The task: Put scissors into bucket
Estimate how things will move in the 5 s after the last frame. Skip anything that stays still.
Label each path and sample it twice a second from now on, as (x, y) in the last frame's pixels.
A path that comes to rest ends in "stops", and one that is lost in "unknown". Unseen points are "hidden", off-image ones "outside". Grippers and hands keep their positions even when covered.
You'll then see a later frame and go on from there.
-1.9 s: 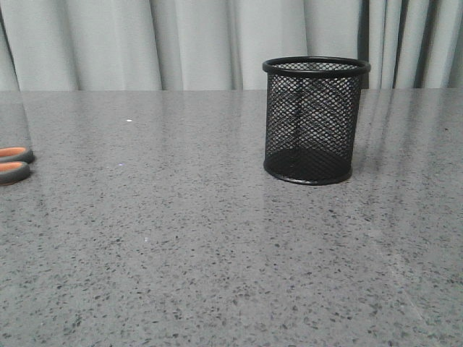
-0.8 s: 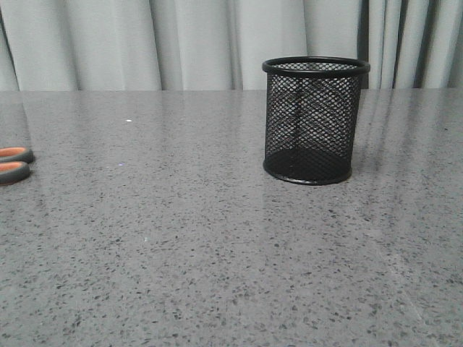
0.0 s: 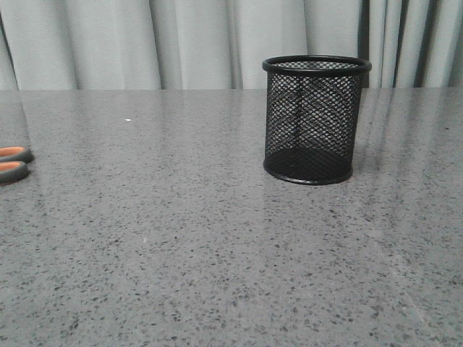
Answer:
orange and grey scissors: (13, 165) (13, 165) (13, 165) (13, 165) (13, 165) (13, 165) (14, 159) (20, 130) (25, 107) hidden hidden

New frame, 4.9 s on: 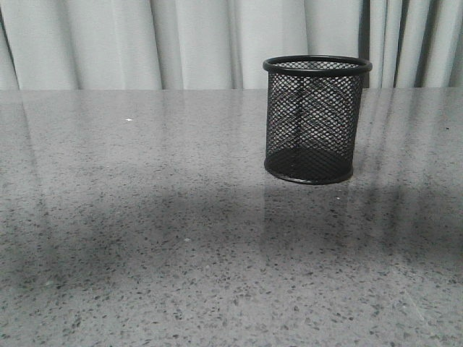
orange and grey scissors: hidden hidden hidden hidden hidden (331, 40) (318, 57) (322, 57) (326, 56) stops
black mesh cup: (313, 120) (313, 120) (313, 120) (313, 120) (311, 118) (306, 116) (289, 111) stops

